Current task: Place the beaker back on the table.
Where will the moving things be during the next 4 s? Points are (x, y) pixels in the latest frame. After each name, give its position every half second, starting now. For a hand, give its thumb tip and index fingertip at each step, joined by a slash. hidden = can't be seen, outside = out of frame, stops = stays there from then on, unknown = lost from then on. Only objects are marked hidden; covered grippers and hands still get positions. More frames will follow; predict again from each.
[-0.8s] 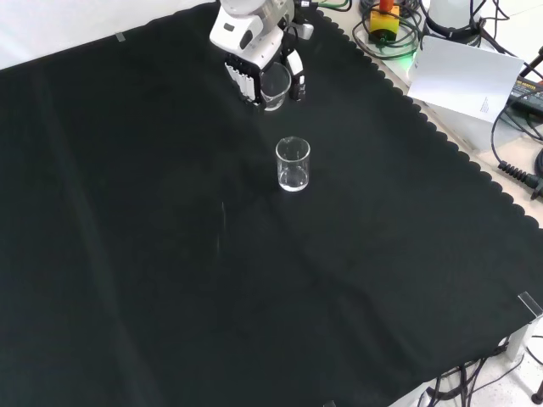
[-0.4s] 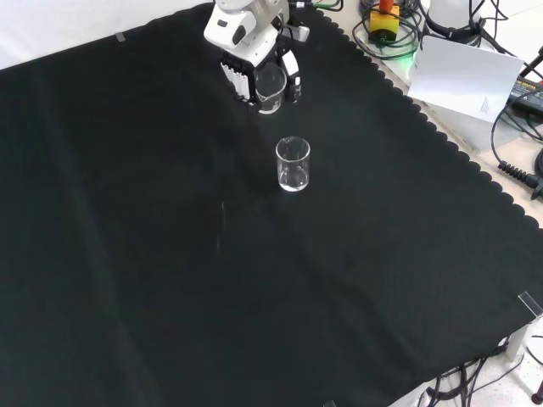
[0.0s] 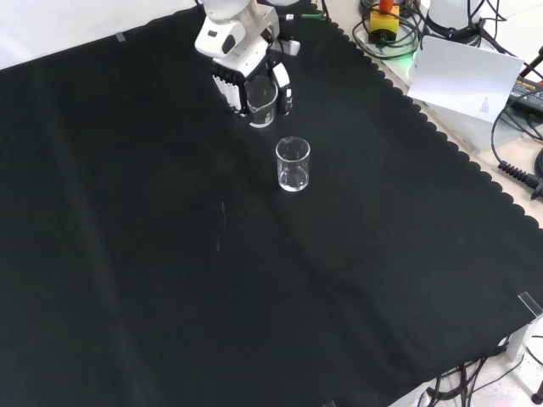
clear glass beaker: (261, 102) (244, 123) (234, 141) (231, 150) (228, 156) (226, 159) (220, 162) (214, 166) (216, 166)
white and black robot hand: (284, 113)/(248, 119) (268, 133)/(232, 138) (257, 151)/(221, 154) (254, 160)/(217, 163) (252, 166)/(214, 169) (251, 168)/(211, 172) (244, 167)/(201, 173) (238, 159)/(190, 166) (241, 150)/(190, 156)

